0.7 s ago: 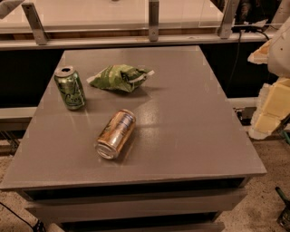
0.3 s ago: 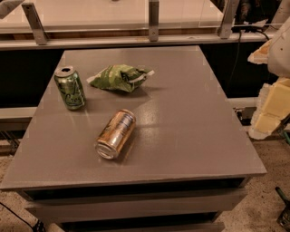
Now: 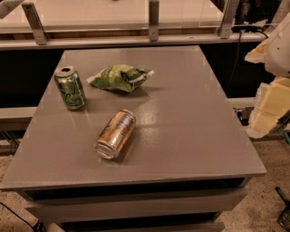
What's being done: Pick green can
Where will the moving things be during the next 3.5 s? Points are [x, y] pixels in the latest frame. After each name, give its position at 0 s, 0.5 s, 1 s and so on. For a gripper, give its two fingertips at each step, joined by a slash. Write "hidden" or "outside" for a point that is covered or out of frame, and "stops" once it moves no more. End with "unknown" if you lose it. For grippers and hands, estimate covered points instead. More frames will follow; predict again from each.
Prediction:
green soda can: [70, 88] [70, 88] [70, 88] [70, 88] [70, 88] [70, 88] [66, 91] [61, 94]
robot gripper: [255, 135]/[246, 58] [206, 123]/[194, 57] [164, 112]/[154, 53] [125, 102]/[120, 49] [97, 96]/[97, 48] [77, 96]/[81, 52] [61, 97]/[64, 63] [52, 98]/[53, 71]

